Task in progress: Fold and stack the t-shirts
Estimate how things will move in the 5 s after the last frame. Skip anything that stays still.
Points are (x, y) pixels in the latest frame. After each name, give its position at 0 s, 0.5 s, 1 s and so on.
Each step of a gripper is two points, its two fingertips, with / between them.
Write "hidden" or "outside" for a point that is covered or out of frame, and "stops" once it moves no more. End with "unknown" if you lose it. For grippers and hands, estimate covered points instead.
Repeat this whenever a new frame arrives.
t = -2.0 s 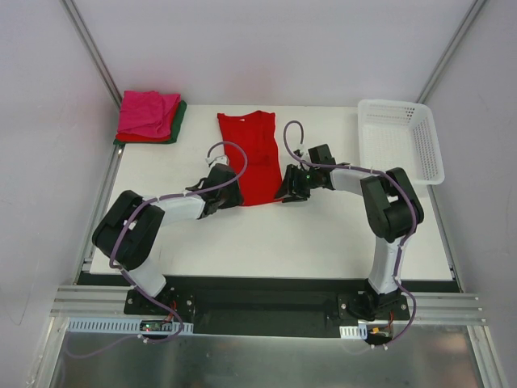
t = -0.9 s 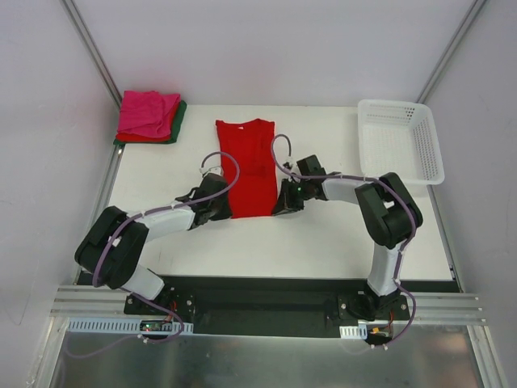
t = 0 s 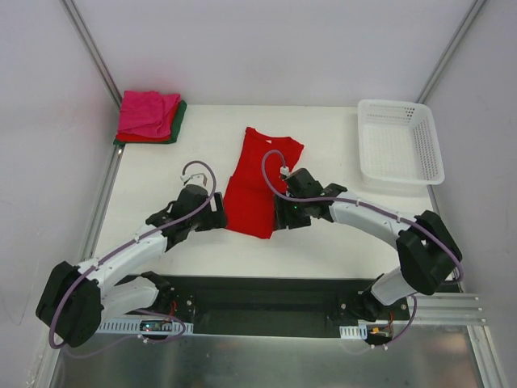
robot's left gripper: (204, 220)/(227, 218) (206, 220)/(227, 218) (212, 213)/(227, 213) (213, 219)/(227, 218) (217, 221)/(230, 220) (234, 221)/(235, 221) (238, 225)/(240, 225) (219, 227)/(245, 226) (212, 226)/(239, 224) stops
robot's right gripper: (274, 229)/(288, 227) (282, 217)/(286, 217) (287, 205)/(287, 205) (287, 201)/(287, 201) (284, 194)/(284, 194) (284, 193)/(284, 193) (284, 191)/(284, 191) (298, 194)/(306, 193) (297, 189)/(297, 189) (277, 199)/(277, 199) (268, 191)/(268, 191)

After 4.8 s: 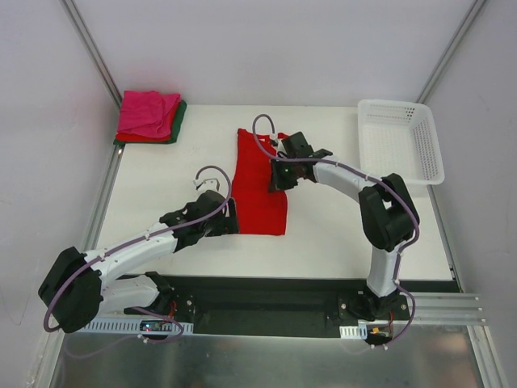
robot's right gripper: (269, 191)/(269, 191) (267, 189)/(274, 188) (277, 175)/(287, 173) (278, 186)/(288, 184) (277, 190)/(286, 188) (274, 188)/(283, 186) (272, 185)/(275, 184) (273, 185)/(273, 185) (273, 178)/(273, 178) (280, 178)/(280, 178) (278, 178)/(286, 176)

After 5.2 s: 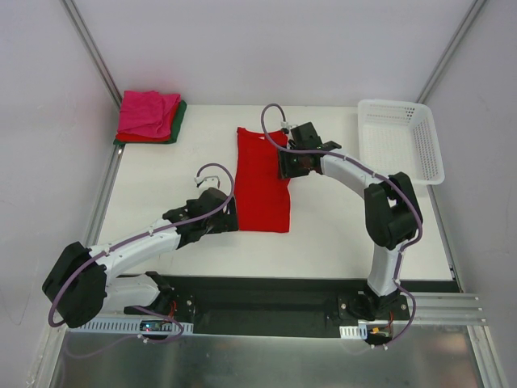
robot's left gripper: (208, 223)/(236, 221) (208, 222)/(235, 221) (209, 222)/(236, 221) (209, 222)/(236, 221) (209, 220)/(236, 219) (217, 221)/(243, 224) (225, 220)/(248, 223) (228, 222)/(247, 224) (233, 225)/(245, 226) (234, 224)/(245, 225) (237, 223)/(243, 224)
robot's right gripper: (279, 177)/(289, 175) (285, 184)/(285, 184) (280, 183)/(280, 183) (281, 186)/(281, 186) (284, 165)/(287, 165) (288, 218)/(300, 218) (287, 225)/(299, 226) (282, 226)/(292, 227) (284, 229)/(290, 229) (282, 226)/(289, 227) (283, 225)/(286, 225)

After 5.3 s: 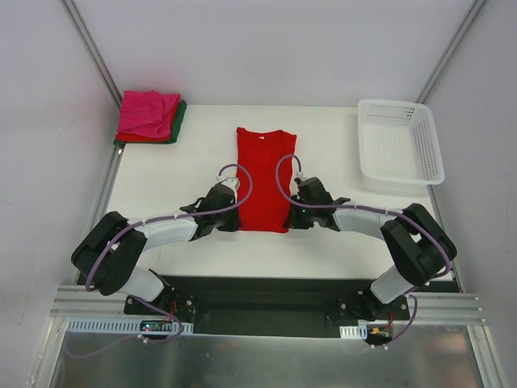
red t-shirt: (264, 180) (266, 171) (266, 163) (266, 154) (264, 142) (263, 135) (263, 140) (263, 171) (262, 197) (263, 193) (261, 191)
robot's left gripper: (240, 223)/(241, 223) (241, 204)/(242, 205) (239, 179)/(240, 179) (245, 153)/(246, 153) (246, 136)/(247, 136) (241, 133)/(242, 133) (247, 165)/(247, 165) (245, 210)/(246, 210) (239, 235)/(240, 235) (242, 231)/(243, 231) (238, 193)/(239, 193)
robot's right gripper: (285, 226)/(285, 226) (287, 208)/(287, 208) (289, 179)/(289, 179) (290, 155)/(290, 155) (289, 135)/(289, 135) (284, 130)/(284, 130) (292, 159)/(292, 159) (291, 209)/(291, 209) (289, 241)/(289, 241) (293, 224)/(293, 224) (281, 181)/(281, 181)

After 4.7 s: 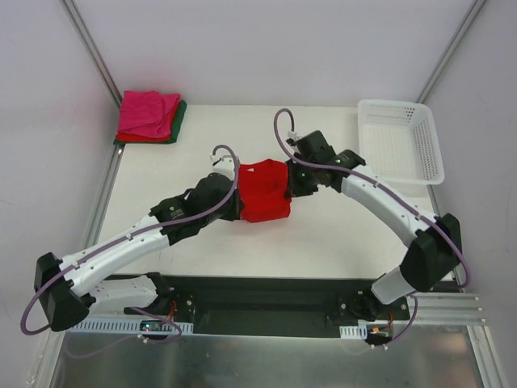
red t-shirt: (263, 191) (261, 188) (263, 181) stops
robot's left gripper: (242, 204)/(243, 204) (233, 180)/(233, 180) (240, 171)/(240, 171) (223, 165)/(249, 169) (239, 167)/(240, 167) (261, 169)/(261, 169) (259, 157)/(259, 157) (263, 160)/(263, 160) (274, 153)/(274, 153) (276, 169)/(276, 169) (269, 172)/(269, 172)
robot's right gripper: (287, 196)/(287, 196) (278, 171)/(278, 171) (283, 162)/(283, 162) (284, 164)/(293, 164) (296, 174)/(296, 174) (285, 182)/(285, 182) (271, 181)/(271, 181) (266, 185)/(266, 185) (261, 184)/(261, 184) (261, 189)/(261, 189) (262, 195)/(262, 195)

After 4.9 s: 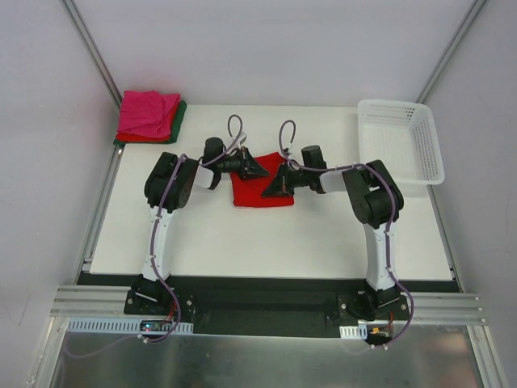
robot's left gripper: (270, 172)/(270, 172) (269, 173)/(269, 172) (261, 158)/(261, 158) (251, 182)/(251, 182) (252, 188)/(252, 188) (253, 198)/(253, 198) (258, 178)/(258, 178) (247, 186)/(249, 186) (219, 187)/(239, 182) (208, 186)/(228, 181) (195, 177)/(216, 166)
robot's right gripper: (262, 195)/(262, 195) (262, 196)/(262, 196) (263, 179)/(263, 179) (265, 165)/(265, 165) (263, 167)/(263, 167) (264, 172)/(264, 172) (269, 153)/(272, 155) (287, 183)/(294, 186) (293, 186)/(301, 189) (298, 186)/(307, 189) (296, 189)/(305, 191)

